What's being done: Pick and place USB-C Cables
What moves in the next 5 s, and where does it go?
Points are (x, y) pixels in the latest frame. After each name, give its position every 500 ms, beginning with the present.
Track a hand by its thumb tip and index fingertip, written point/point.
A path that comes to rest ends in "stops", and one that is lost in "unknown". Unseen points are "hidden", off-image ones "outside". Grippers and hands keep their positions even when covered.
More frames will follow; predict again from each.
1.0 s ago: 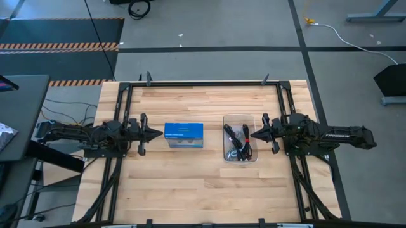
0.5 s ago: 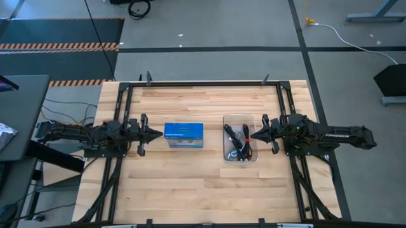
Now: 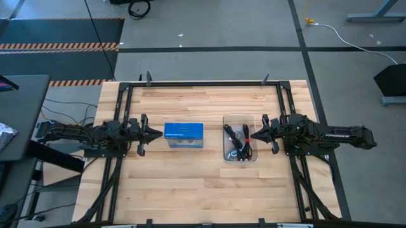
human hand: outside outside outside outside outside outside outside (0, 222)/(9, 212) (0, 220)/(7, 210) (0, 217)/(5, 206) (0, 214)/(3, 201)

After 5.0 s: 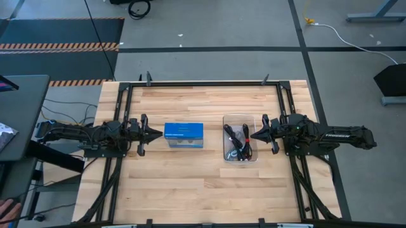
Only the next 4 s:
black computer mouse: (8, 208) (8, 208) (8, 208) (7, 209) (7, 210) (7, 213) (7, 215) stops
human hand: (0, 214)/(3, 201) (0, 214)/(3, 201) (0, 214)/(3, 202) (0, 215)/(2, 203) (0, 217)/(2, 205) (0, 219)/(4, 208) (0, 222)/(6, 211) stops

